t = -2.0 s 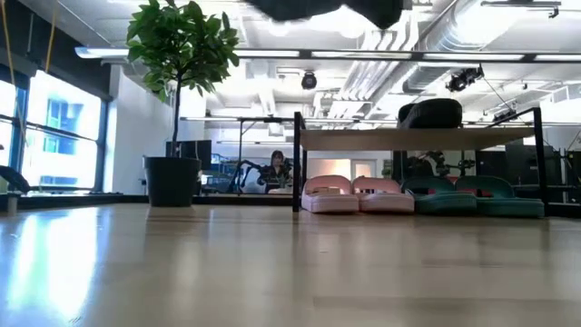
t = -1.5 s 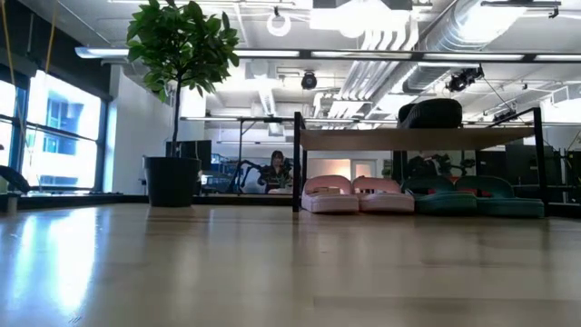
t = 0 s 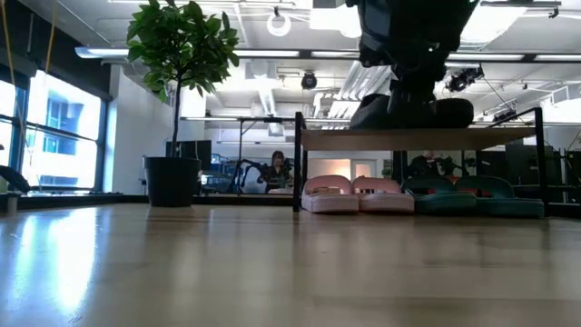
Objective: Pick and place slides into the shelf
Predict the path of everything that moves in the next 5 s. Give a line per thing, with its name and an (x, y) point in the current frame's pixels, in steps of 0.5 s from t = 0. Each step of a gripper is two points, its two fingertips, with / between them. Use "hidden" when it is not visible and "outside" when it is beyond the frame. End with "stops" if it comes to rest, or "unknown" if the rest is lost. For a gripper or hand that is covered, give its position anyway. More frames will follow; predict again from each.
robot's left gripper: outside outside outside outside outside outside outside outside outside outside (235, 65)/(235, 65)
robot's right gripper: (399, 112)/(399, 111) (402, 117)/(402, 115) (402, 120)/(403, 113) (398, 120)/(401, 106) (394, 116)/(398, 97) (396, 119)/(400, 100) (392, 114)/(395, 95) (401, 118)/(402, 98) (408, 101)/(410, 84) (442, 64)/(439, 54) (465, 97)/(461, 80)

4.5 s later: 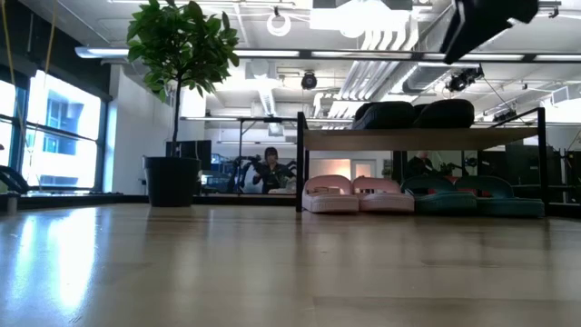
robot's left gripper: outside (235, 65)/(235, 65) (251, 108)/(251, 108) (251, 110)/(251, 110) (251, 110)/(251, 110) (250, 110)/(250, 110) (250, 110)/(250, 110) (251, 110)/(251, 110) (253, 108)/(253, 108) (252, 110)/(252, 110) (266, 95)/(266, 95)
robot's right gripper: (442, 64)/(439, 54) (465, 97)/(461, 80) (454, 112)/(451, 96) (451, 115)/(449, 104) (452, 111)/(451, 110) (451, 106)/(451, 106) (452, 109)/(451, 107) (451, 117)/(446, 102) (450, 117)/(445, 98) (459, 110)/(455, 92) (452, 30)/(450, 29)

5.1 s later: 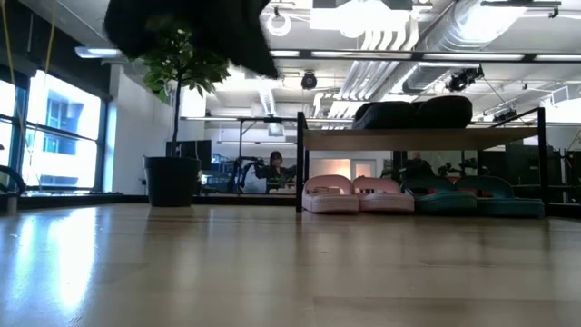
robot's left gripper: (273, 77)/(273, 77) outside outside outside outside outside outside (137, 0)/(137, 0) (147, 45)/(147, 45) (147, 58)/(147, 58) (147, 61)/(147, 61)
robot's right gripper: (457, 3)/(452, 6) outside outside outside outside outside outside outside (454, 21)/(454, 21) (450, 48)/(450, 48) (450, 87)/(450, 87)

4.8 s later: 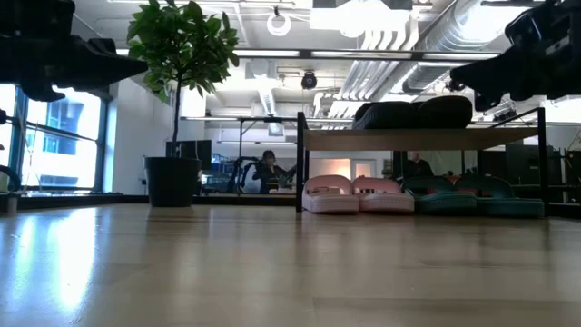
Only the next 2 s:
robot's right gripper: (449, 74)/(449, 74) (452, 96)/(452, 96) stops

